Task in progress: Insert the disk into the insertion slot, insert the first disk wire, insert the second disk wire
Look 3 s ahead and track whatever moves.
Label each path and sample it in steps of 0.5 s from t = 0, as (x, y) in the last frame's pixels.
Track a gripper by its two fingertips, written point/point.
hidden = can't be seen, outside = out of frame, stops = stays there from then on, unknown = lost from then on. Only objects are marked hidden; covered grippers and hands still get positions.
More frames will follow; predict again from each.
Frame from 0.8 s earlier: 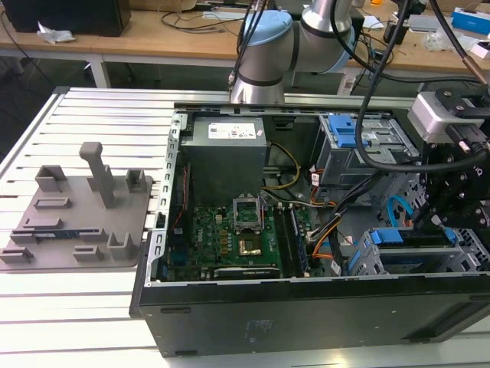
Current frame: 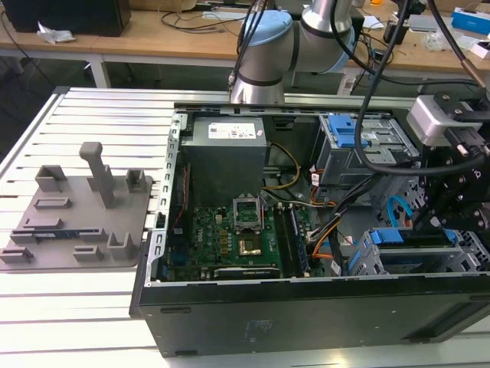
gripper: (426, 222)/(428, 226) (426, 223)/(428, 227) (425, 224)/(427, 228) (425, 224)/(427, 229) (426, 211)/(436, 229) (435, 197)/(443, 211) (439, 203)/(439, 203)

